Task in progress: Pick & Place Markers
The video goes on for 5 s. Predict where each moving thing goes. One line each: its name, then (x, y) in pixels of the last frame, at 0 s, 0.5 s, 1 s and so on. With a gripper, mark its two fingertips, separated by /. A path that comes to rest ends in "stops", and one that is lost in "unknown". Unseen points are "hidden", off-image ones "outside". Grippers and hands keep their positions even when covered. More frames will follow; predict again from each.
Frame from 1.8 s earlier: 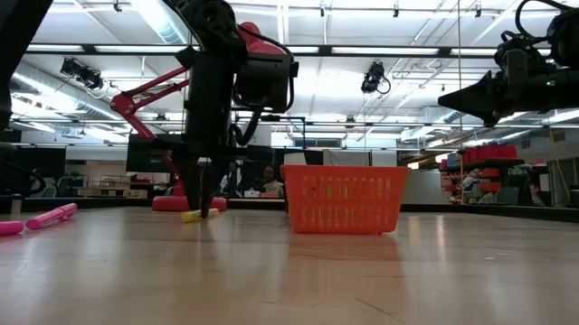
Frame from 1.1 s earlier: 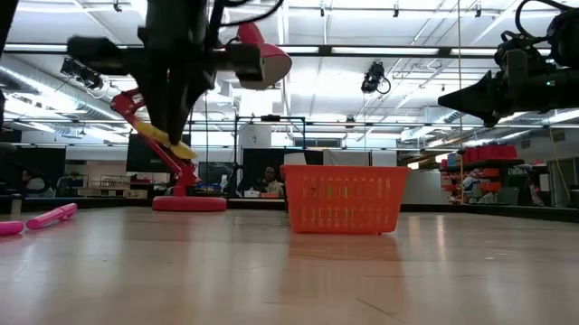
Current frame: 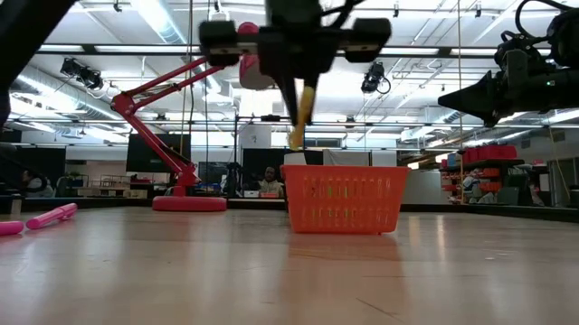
yellow marker: (302, 118) (332, 151) (337, 203) (342, 219) stops
robot's left gripper: (297, 124)/(302, 124) (329, 157)/(334, 157) (327, 179)/(347, 177) (304, 168)/(353, 163) (298, 142)/(348, 135) (287, 149)/(336, 145) (245, 132)/(292, 126) (163, 131)/(214, 128) (65, 132)/(126, 133) (25, 149)/(90, 152) (30, 206)/(93, 205)

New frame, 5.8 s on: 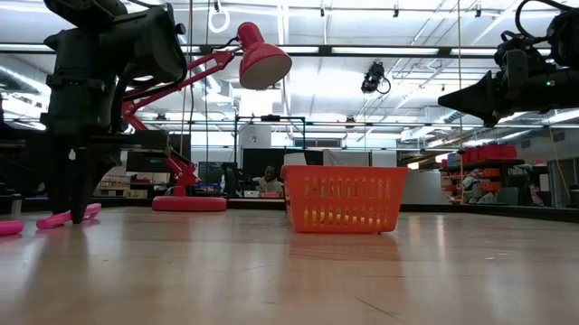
pink marker: (70, 216) (71, 197) (71, 132) (77, 112) (158, 121) (277, 132) (317, 132) (329, 171) (336, 205) (337, 215) (337, 216)
robot's left gripper: (63, 226)/(69, 226) (66, 203)/(73, 203) (67, 133)/(73, 134) (63, 111)/(70, 111) (140, 131)/(146, 131) (278, 137)/(284, 137) (318, 136)/(323, 135) (324, 162)/(329, 162) (331, 200)/(342, 200) (319, 201)/(364, 197) (319, 159)/(362, 155)

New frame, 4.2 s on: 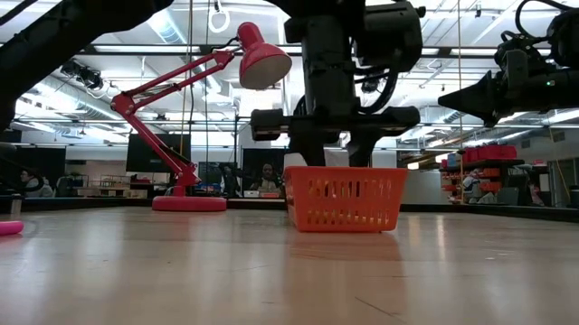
robot's left gripper: (325, 201)/(353, 199) (320, 186)/(365, 181) (313, 147)/(357, 143) (305, 135)/(348, 131) (301, 129)/(337, 115) (242, 80)/(222, 54) (137, 103)/(70, 91) (50, 110)/outside (12, 163)/outside outside outside

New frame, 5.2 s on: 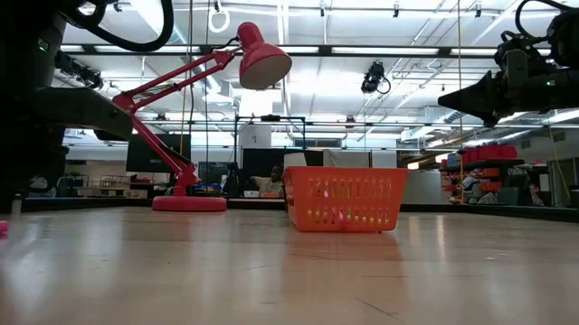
pink marker: (2, 228) hidden (56, 70) (66, 85) (66, 97) (116, 102) (225, 113) (323, 132) (331, 161) (338, 190) (345, 213)
robot's left gripper: outside outside outside (8, 86)/(4, 82) (28, 88)/(32, 86) (78, 98)/(83, 97) (235, 109)/(239, 108) (334, 127)/(338, 126) (359, 146)/(363, 145) (357, 159)/(371, 156) (336, 162)/(363, 157)

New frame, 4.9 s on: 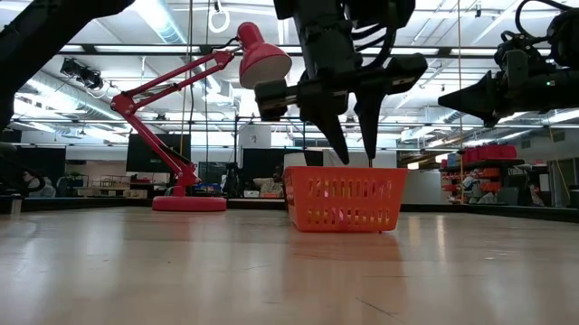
robot's left gripper: (346, 163)/(370, 158) (299, 123)/(342, 113) (306, 67)/(327, 33) (268, 94)/(258, 61) (213, 92)/(200, 81) (180, 96)/(161, 86) (168, 104)/(147, 94) (162, 93)/(142, 79) (154, 80)/(134, 62) stops

